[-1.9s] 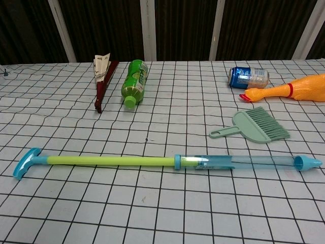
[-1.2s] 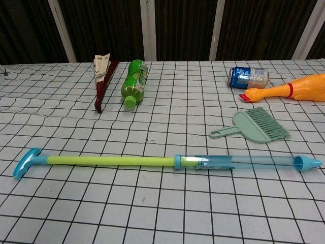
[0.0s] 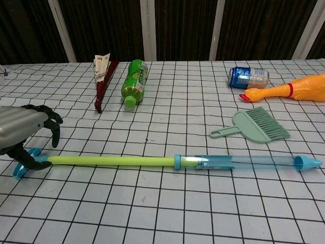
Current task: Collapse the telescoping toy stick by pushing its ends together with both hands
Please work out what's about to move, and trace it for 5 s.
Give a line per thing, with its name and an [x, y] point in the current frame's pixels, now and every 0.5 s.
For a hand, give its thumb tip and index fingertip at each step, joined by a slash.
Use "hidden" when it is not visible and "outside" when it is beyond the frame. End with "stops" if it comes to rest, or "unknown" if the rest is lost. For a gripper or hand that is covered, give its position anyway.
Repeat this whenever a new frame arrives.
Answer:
green and blue telescoping toy stick: [168, 162] [168, 162] [168, 162] [172, 156] [179, 154] [182, 150] [180, 150] stops
left robot hand: [51, 164]/[54, 147] [53, 168]/[55, 153] [52, 169]/[53, 155] [56, 158]/[55, 150] [62, 155]/[60, 148] [64, 149]/[62, 142] [62, 148]/[60, 141] stops
right robot hand: outside outside outside outside outside [324, 151]/[312, 104] [324, 156]/[310, 111] [324, 161]/[308, 119] [322, 165]/[305, 132] [316, 168]/[304, 146] [313, 169]/[303, 150]

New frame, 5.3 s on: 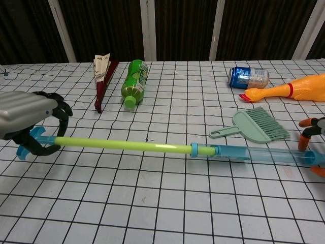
green and blue telescoping toy stick: [179, 149] [179, 151] [180, 149] [180, 146] [177, 145] [173, 145] [168, 143] [166, 142] [167, 148] [165, 159] [165, 160]
left robot hand: [60, 146]/[59, 140] [60, 147]/[58, 140] [62, 147]/[61, 140] [66, 145]/[65, 138] [72, 144]/[71, 136] [79, 144]/[78, 136] [87, 144]/[87, 135] [94, 145]/[93, 136] [97, 148]/[99, 135] [92, 156]/[101, 129] [82, 156]/[95, 120]
right robot hand: [311, 169]/[301, 150] [310, 168]/[306, 155] [311, 164]/[306, 151] [306, 161]/[302, 147] [294, 160]/[290, 146] [278, 160]/[274, 146] [259, 158]/[255, 144] [245, 155]/[242, 141] [246, 157]/[237, 134] [258, 159]/[235, 115] [271, 157]/[247, 107]

